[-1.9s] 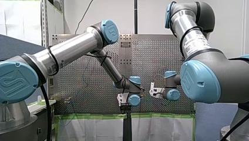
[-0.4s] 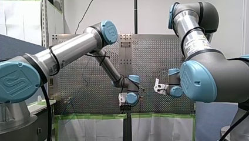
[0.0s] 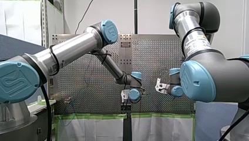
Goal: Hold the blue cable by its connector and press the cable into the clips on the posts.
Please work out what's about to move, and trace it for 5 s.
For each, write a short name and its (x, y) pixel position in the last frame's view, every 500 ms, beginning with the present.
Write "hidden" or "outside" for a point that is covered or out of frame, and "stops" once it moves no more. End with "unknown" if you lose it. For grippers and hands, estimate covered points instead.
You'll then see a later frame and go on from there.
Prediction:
robot's left gripper: (139, 93) (139, 91) (141, 90) (141, 91) (140, 90) (138, 90) (138, 86) (136, 85) (133, 86) (132, 89) (135, 89)

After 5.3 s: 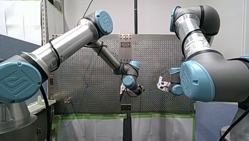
robot's left gripper: (140, 91) (141, 91) (141, 90) (141, 90) (140, 89) (137, 82) (134, 74) (131, 68) (126, 65) (121, 63) (115, 61)
robot's right gripper: (166, 86) (166, 86) (166, 86) (166, 86) (166, 86) (166, 86) (166, 86) (166, 86) (166, 87) (167, 86) (168, 78)

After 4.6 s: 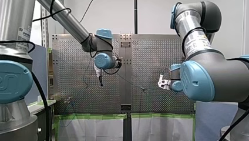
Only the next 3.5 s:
robot's left gripper: (120, 62) (114, 62) (107, 72) stops
robot's right gripper: (168, 85) (168, 76) (168, 64) (168, 60) stops

